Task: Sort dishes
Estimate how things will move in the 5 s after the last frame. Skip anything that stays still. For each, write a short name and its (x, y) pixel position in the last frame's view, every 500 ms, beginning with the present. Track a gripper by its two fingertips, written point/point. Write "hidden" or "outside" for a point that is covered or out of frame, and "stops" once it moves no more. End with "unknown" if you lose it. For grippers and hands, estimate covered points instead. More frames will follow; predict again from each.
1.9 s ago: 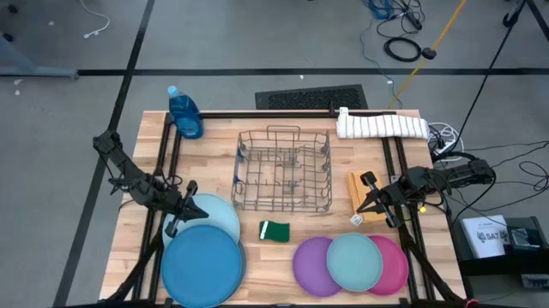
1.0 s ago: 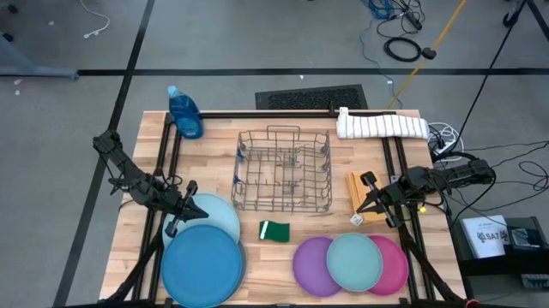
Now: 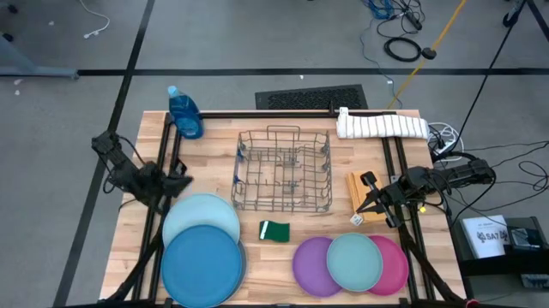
dark blue plate: (202, 266) (202, 266) (202, 266) (202, 266) (202, 266) (202, 266) (202, 266) (199, 264) (191, 264) (198, 253) (205, 243)
robot's left gripper: (193, 180)/(193, 180) (204, 202)/(204, 202) (211, 211)/(210, 215) (205, 221)/(202, 231) (206, 225)/(205, 235) (206, 223)/(205, 233) (201, 222)/(200, 232) (198, 223)/(197, 230) (196, 224)/(196, 224) (200, 216)/(200, 216) (205, 206)/(205, 206)
robot's right gripper: (357, 213)/(357, 212) (357, 213)/(357, 212) (357, 211)/(357, 211) (361, 205)/(361, 205) (365, 191)/(365, 190) (363, 184)/(363, 183) stops

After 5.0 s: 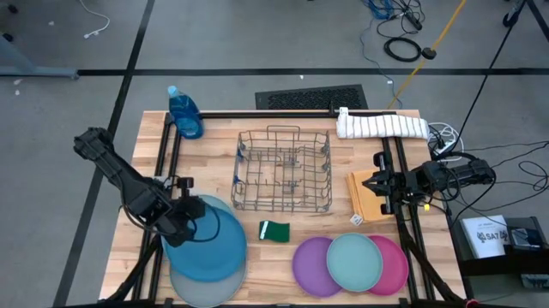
dark blue plate: (205, 243) (205, 252) (204, 262) (204, 264) (204, 264) (204, 264) (204, 264) (204, 264) (204, 262) stops
large light blue plate: (199, 231) (200, 240) (201, 250) (202, 252) stops
robot's left gripper: (205, 206)/(205, 206) (209, 199)/(209, 199) (209, 199)/(209, 199) (216, 228)/(214, 239) (214, 274)/(212, 287) (214, 291)/(212, 305) (205, 301)/outside (207, 298)/outside (207, 291)/(208, 305) (209, 287)/(211, 300) (210, 295)/(210, 296)

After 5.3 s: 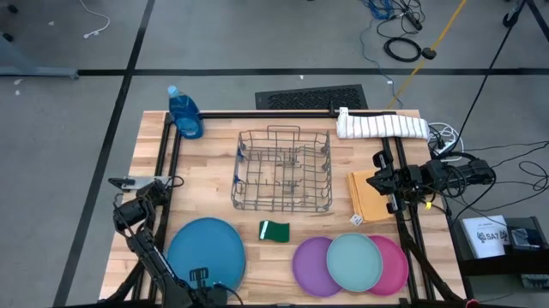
dark blue plate: (206, 258) (207, 253) (208, 252) (213, 249) (215, 249) (217, 249) (218, 250) (222, 250) (222, 248) stops
robot's left gripper: (208, 300)/(208, 300) (209, 294)/(209, 294) (209, 292)/(209, 292) (212, 289)/(212, 289) (213, 288)/(213, 288) (214, 288)/(214, 288) (216, 287)/(216, 287) (218, 283)/(218, 283) (221, 282)/(221, 282) (222, 275)/(223, 283) (220, 260)/(222, 275)
robot's right gripper: (368, 180)/(367, 180) (364, 175)/(364, 175) (354, 180)/(353, 179) (312, 209)/(309, 196) (280, 249)/(273, 232) (262, 258)/(255, 246) (261, 256)/(253, 244) (256, 254)/(250, 242) (255, 253)/(255, 253) stops

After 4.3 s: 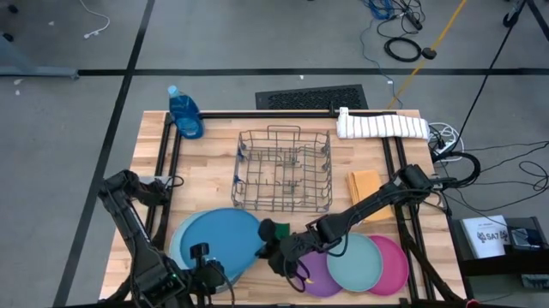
dark blue plate: (221, 245) (221, 244) (221, 244) (222, 241) (224, 226) (226, 210) (229, 180) (231, 149) (242, 144) stops
large light blue plate: (208, 249) (207, 253) (207, 256) (207, 260) (207, 264) stops
robot's left gripper: (223, 279)/(223, 281) (220, 266)/(222, 282) (219, 256)/(221, 269) (219, 270)/(219, 270) (214, 258)/(214, 259) (218, 232)/(218, 232) (216, 168)/(216, 168) (227, 164)/(227, 164) (234, 156)/(234, 157) (239, 144)/(239, 144) (242, 139)/(242, 139)
robot's right gripper: (254, 252)/(254, 252) (253, 250)/(253, 250) (254, 253)/(254, 253) (254, 256)/(252, 254) (255, 243)/(252, 231) (264, 225)/(265, 213) (273, 217)/(275, 205) (286, 206)/(290, 192) stops

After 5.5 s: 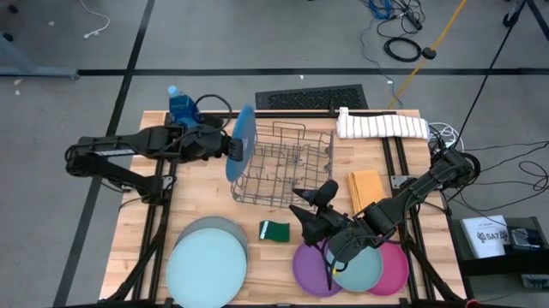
robot's left gripper: (240, 140)/(240, 140) (247, 143)/(248, 144) (247, 149)/(249, 150) (238, 146)/(245, 149) (228, 129)/(234, 132) (228, 163)/(232, 171) (222, 236)/(221, 246) (218, 289)/(217, 299) (222, 301)/outside (223, 294)/outside (226, 291)/(230, 306)

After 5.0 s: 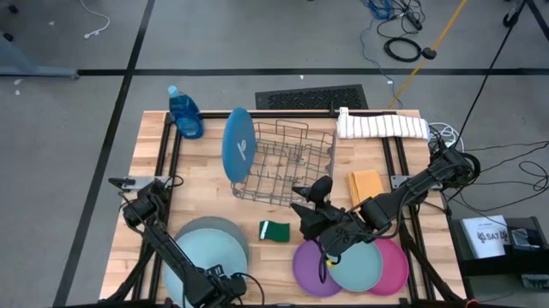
large light blue plate: (205, 268) (204, 255) (214, 248) (216, 245) (218, 242) (220, 239) (213, 239) (211, 239) (211, 239) (211, 239) (216, 237)
gray plate: (210, 252) (211, 240) (212, 240) (212, 240) (212, 240) (212, 240) hidden hidden hidden hidden hidden
robot's left gripper: (226, 291)/(230, 306) (223, 288)/(224, 292) (223, 286)/(223, 286) (230, 274)/(230, 274) (232, 272)/(232, 272) (234, 271)/(234, 271) (233, 269)/(233, 269) (223, 270)/(225, 281) (217, 272)/(218, 283) (217, 274)/(218, 279) (220, 275)/(220, 275)
robot's right gripper: (291, 202)/(293, 187) (291, 202)/(293, 187) (291, 202)/(293, 187) (284, 236)/(280, 218) (265, 249)/(258, 234) (252, 251)/(249, 244) (251, 247)/(251, 247) stops

